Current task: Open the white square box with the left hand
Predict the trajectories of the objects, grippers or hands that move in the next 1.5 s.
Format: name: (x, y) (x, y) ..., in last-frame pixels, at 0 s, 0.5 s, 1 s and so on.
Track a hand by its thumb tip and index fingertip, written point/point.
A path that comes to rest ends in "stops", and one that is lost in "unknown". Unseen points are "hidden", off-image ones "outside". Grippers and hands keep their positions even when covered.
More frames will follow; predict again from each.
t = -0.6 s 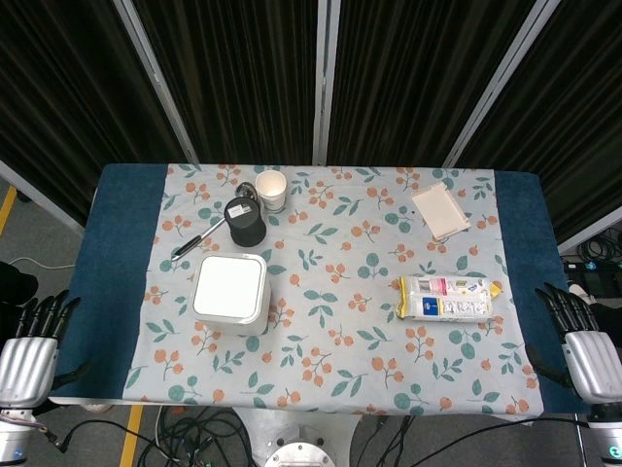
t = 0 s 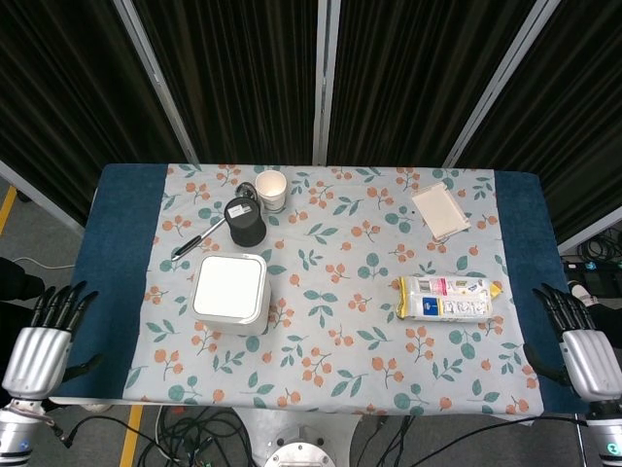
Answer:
left robot hand: (102, 357)/(97, 293) (182, 353)/(207, 314) (211, 347)/(239, 310) (194, 330)/(215, 287)
human hand: outside (34, 287)/(53, 274) (14, 288)/(34, 272) (17, 287)/(24, 281)

